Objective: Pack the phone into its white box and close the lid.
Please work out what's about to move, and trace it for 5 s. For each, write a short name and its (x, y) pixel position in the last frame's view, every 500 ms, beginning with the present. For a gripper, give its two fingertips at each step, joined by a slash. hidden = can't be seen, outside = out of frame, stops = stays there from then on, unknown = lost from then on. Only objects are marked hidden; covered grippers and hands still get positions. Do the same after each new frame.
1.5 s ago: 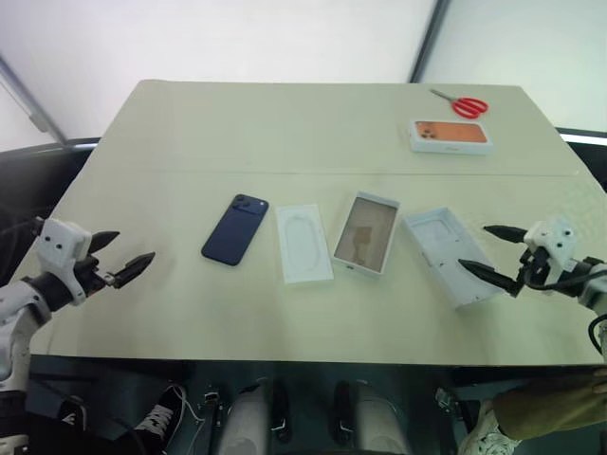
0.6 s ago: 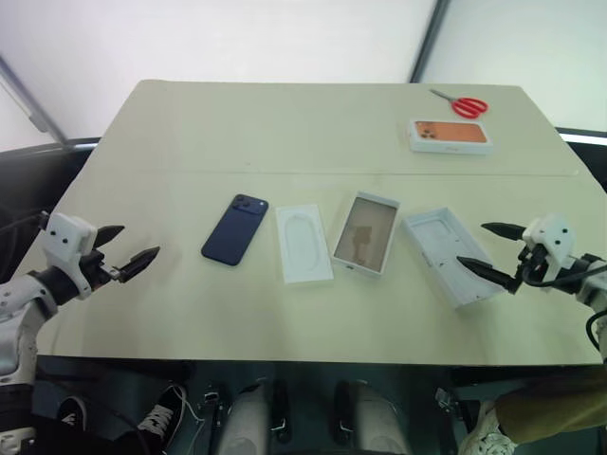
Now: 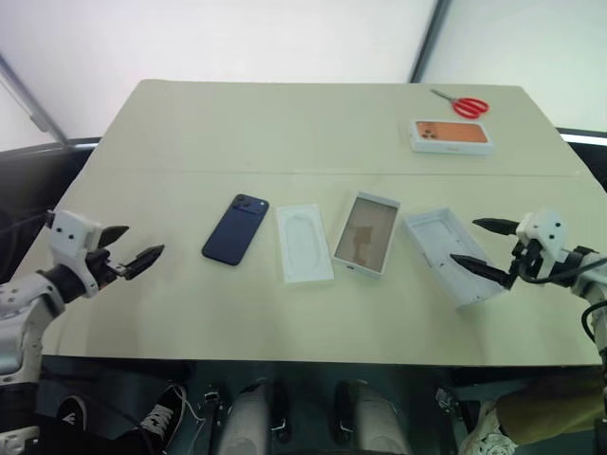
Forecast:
white insert tray: (304, 243) (305, 243) (306, 243) (311, 243) (317, 243) (315, 232) (278, 208) (284, 200) (299, 202) (321, 221) (332, 234)
white box base with brown interior: (366, 234) (367, 234) (369, 234) (372, 235) (375, 236) (374, 235) (376, 235) (352, 238) (332, 245) stops
left gripper: (130, 227)/(165, 245) (205, 235)/(224, 245) (279, 243)/(283, 246) (302, 243)/(303, 245) (306, 246)/(307, 248) (295, 237)/(296, 239) (260, 215)/(261, 217) (265, 208)/(266, 210) (280, 210)/(281, 212) (303, 227)/(303, 228) (313, 237)/(313, 239)
right gripper: (472, 222)/(450, 255) (431, 218)/(414, 256) (390, 214)/(379, 257) (380, 210)/(369, 254) (379, 208)/(367, 251) (378, 208)/(367, 251) (360, 256)/(357, 269) (337, 268)/(337, 273) (345, 253)/(342, 269) (383, 218)/(374, 252) (385, 218)/(374, 250)

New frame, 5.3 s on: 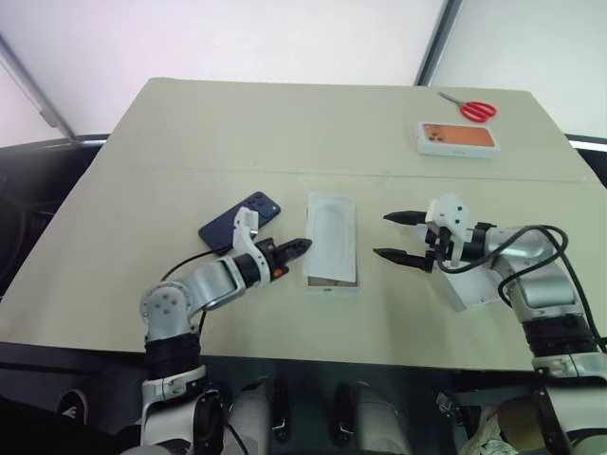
dark blue phone: (240, 223) (239, 223) (237, 223) (234, 224) (232, 225) (231, 225) (231, 225) (230, 225) (224, 229) (241, 255) (241, 255)
white insert tray: (331, 237) (335, 243) (337, 246) (332, 246) (326, 246) (325, 246) (325, 246) (325, 246) (318, 246) stops
white box base with brown interior: (333, 248) (332, 248) (331, 248) (328, 248) (325, 248) (326, 248) (325, 248) (325, 248) (318, 248) stops
white box lid with blue phone picture: (461, 261) (460, 260) (458, 259) (455, 258) (453, 256) (452, 256) (452, 255) (453, 255) (445, 251) stops
left gripper: (312, 241)/(312, 243) (312, 227)/(313, 230) (303, 211)/(303, 215) (289, 208)/(289, 210) (279, 208)/(279, 210) (274, 208)/(274, 211) (239, 203)/(255, 208) (193, 201)/(219, 207) (229, 223)/(234, 226) (238, 253)/(242, 255) (239, 255)/(242, 256)
right gripper: (383, 217)/(373, 249) (380, 214)/(369, 247) (365, 212)/(357, 235) (339, 223)/(336, 236) (318, 237)/(317, 243) (319, 243)/(319, 246) (314, 231)/(314, 235) (260, 224)/(261, 227) (266, 232)/(267, 236) (265, 236)/(266, 240) (264, 245)/(265, 248)

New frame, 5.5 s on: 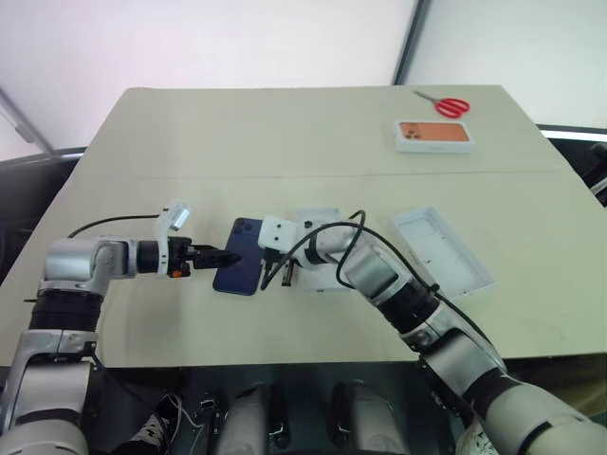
dark blue phone: (242, 256) (248, 255) (254, 253) (253, 252) (249, 251) (251, 246) (247, 245) (244, 248) (245, 248) (243, 247) (233, 236)
left gripper: (239, 256)/(242, 258) (246, 253)/(248, 256) (255, 249)/(256, 252) (257, 246)/(251, 250) (256, 245)/(238, 250) (262, 236)/(247, 247) (263, 239)/(251, 249) (254, 250)/(249, 255) (250, 257)/(249, 260) (247, 259)/(246, 261) (239, 247)/(238, 250)
right gripper: (264, 253)/(265, 257) (267, 252)/(268, 256) (272, 249)/(273, 254) (271, 249)/(272, 254) (267, 250)/(268, 255) (269, 250)/(270, 255) (266, 251)/(267, 256) (264, 252)/(265, 257) (264, 252)/(265, 257) (263, 243)/(262, 249) (284, 229)/(277, 259)

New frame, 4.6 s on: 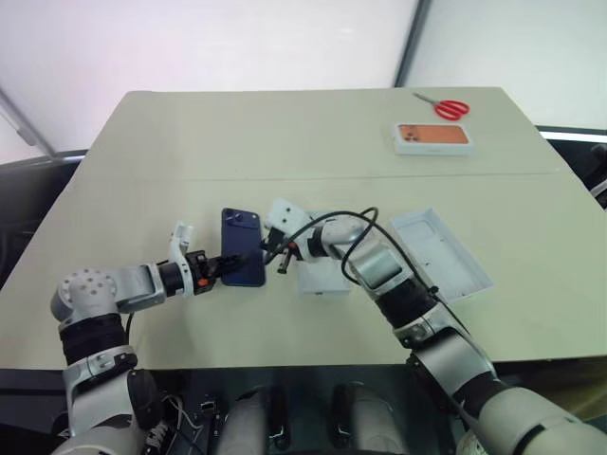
dark blue phone: (243, 246) (230, 233) (235, 228) (242, 229) (243, 228) (246, 223) (249, 218) (249, 219) (249, 219) (251, 220) (263, 225)
white insert tray: (322, 250) (327, 249) (326, 248) (329, 248) (322, 245) (314, 240) (306, 235) stops
white box base with brown interior: (322, 253) (327, 252) (326, 251) (329, 250) (322, 247) (314, 242) (306, 238) stops
left gripper: (247, 259)/(246, 262) (237, 245)/(236, 247) (242, 239)/(241, 242) (249, 242)/(248, 245) (250, 241)/(249, 243) (254, 235)/(253, 238) (257, 229)/(256, 232) (257, 230)/(256, 233) (256, 230)/(255, 233) (258, 232)/(257, 235) (270, 237)/(269, 240)
right gripper: (263, 241)/(261, 246) (289, 227)/(281, 262) (319, 272)/(321, 311) (321, 274)/(322, 300) (316, 272)/(315, 289) (309, 267)/(308, 296) (303, 263)/(301, 302) (299, 241)/(295, 273) (302, 219)/(297, 232) (299, 225)/(295, 235) (317, 215)/(314, 222)

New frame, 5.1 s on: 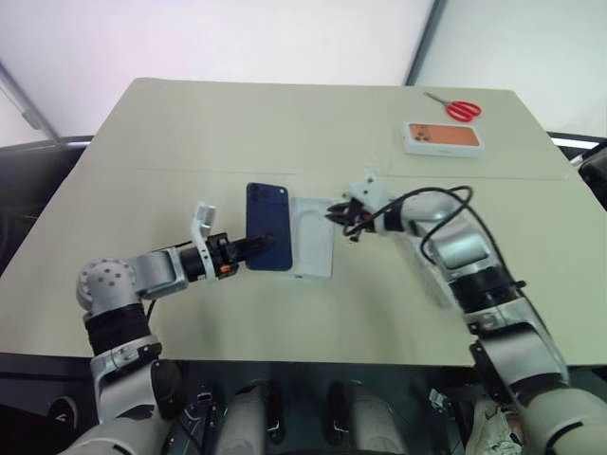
dark blue phone: (268, 227) (297, 231) (303, 235) (306, 235) (306, 237) (308, 238) (325, 237) (348, 235) (370, 234) stops
white insert tray: (306, 237) (305, 238) (306, 238) (306, 238) (306, 238) (308, 238) (325, 237) (348, 236) (370, 234) stops
white box base with brown interior: (306, 239) (305, 240) (306, 240) (306, 240) (306, 240) (308, 240) (326, 239) (348, 238) (371, 236) stops
white box lid with blue phone picture: (447, 256) (447, 256) (447, 256) (447, 256) (447, 256) (449, 257) (452, 257) (454, 258) (456, 259) (459, 256) (464, 253)
left gripper: (276, 239)/(275, 242) (303, 243)/(301, 246) (304, 244)/(302, 246) (303, 228)/(294, 238) (287, 215)/(285, 219) (282, 235)/(282, 238) (300, 241)/(300, 244) (322, 239)/(322, 242) (345, 237)/(344, 240) (327, 228)/(331, 237) (295, 214)/(307, 233)
right gripper: (327, 209)/(324, 215) (347, 220)/(344, 227) (349, 221)/(346, 227) (344, 222)/(341, 227) (338, 223)/(336, 228) (337, 233)/(337, 236) (351, 235)/(352, 238) (373, 233)/(373, 237) (394, 232)/(395, 235) (410, 227)/(403, 235) (431, 222)/(411, 237)

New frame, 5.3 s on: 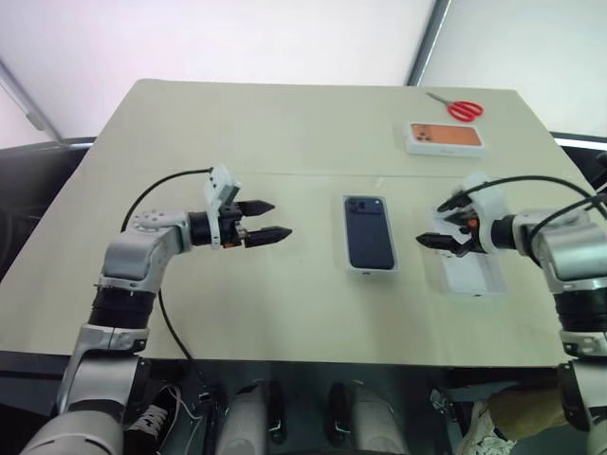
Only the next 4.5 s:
white box lid with blue phone picture: (468, 250) (468, 251) (469, 249) (441, 215) (357, 182) (326, 204) (338, 219) (357, 226) (367, 230) (372, 230)
left gripper: (275, 206)/(292, 230) (279, 209)/(291, 247) (278, 211)/(291, 253) (276, 208)/(291, 246) (277, 197)/(297, 227) (295, 205)/(305, 216) (325, 221)/(326, 224) (352, 226)/(353, 228) (336, 228)/(337, 231) (336, 233)/(337, 236)
right gripper: (443, 219)/(415, 238) (431, 248)/(420, 256) (427, 251)/(427, 256) (411, 213)/(414, 218) (343, 178)/(346, 181) (318, 197)/(321, 200) (340, 201)/(343, 204) (384, 184)/(386, 189) (398, 191)/(400, 195) (396, 208)/(397, 211)

